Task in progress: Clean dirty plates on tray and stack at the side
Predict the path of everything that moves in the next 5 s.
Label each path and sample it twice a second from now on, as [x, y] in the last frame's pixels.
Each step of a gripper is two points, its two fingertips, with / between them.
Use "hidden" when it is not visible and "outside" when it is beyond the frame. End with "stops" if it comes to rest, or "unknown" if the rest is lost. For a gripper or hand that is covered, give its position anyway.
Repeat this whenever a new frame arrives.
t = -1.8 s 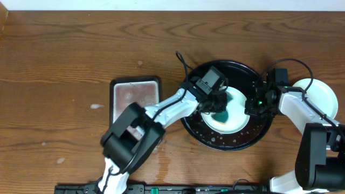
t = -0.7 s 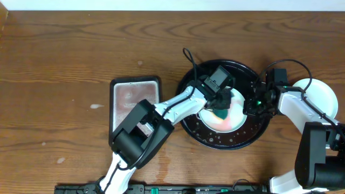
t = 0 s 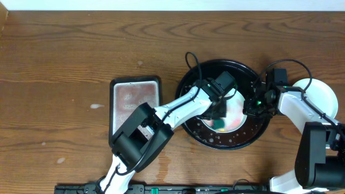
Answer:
green and yellow sponge: [218, 115] [200, 107] [159, 109] [138, 113] stops
pale green plate: [222, 109] [222, 109] [222, 109] [222, 109] [222, 109] [220, 107] [222, 102] [221, 96] [219, 93] stops
robot's left gripper: [212, 115]/[214, 115] [197, 102]/[198, 102] [144, 97]/[145, 97] [130, 111]/[142, 108] [118, 112]/[141, 106] stops
robot's right gripper: [245, 111]/[245, 111] [244, 111]/[244, 111] [244, 111]/[244, 111] [249, 107]/[249, 107] [248, 101]/[250, 101] [243, 105]/[245, 106] [247, 102]/[247, 102] [247, 90]/[247, 90] [235, 93]/[235, 93] stops

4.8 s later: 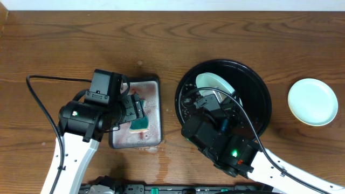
pale green plate: [219, 93] [219, 93] [221, 92] [255, 86] [305, 92] [309, 99] stops
robot's left gripper: [117, 112]/[140, 106] [117, 112]/[140, 106] [117, 112]/[140, 106] [117, 112]/[140, 106] [117, 112]/[140, 106] [117, 112]/[140, 106] [117, 112]/[140, 106] [117, 112]/[140, 106] [117, 112]/[140, 106] [116, 112]/[140, 106] [91, 96]/[117, 95]
robot's right gripper: [236, 93]/[236, 93] [236, 92]/[236, 92] [238, 91]/[238, 91] [291, 87]/[291, 87] [320, 107]/[325, 116] [271, 86]/[286, 90] [239, 111]/[265, 103] [240, 121]/[268, 113] [238, 116]/[265, 108] stops

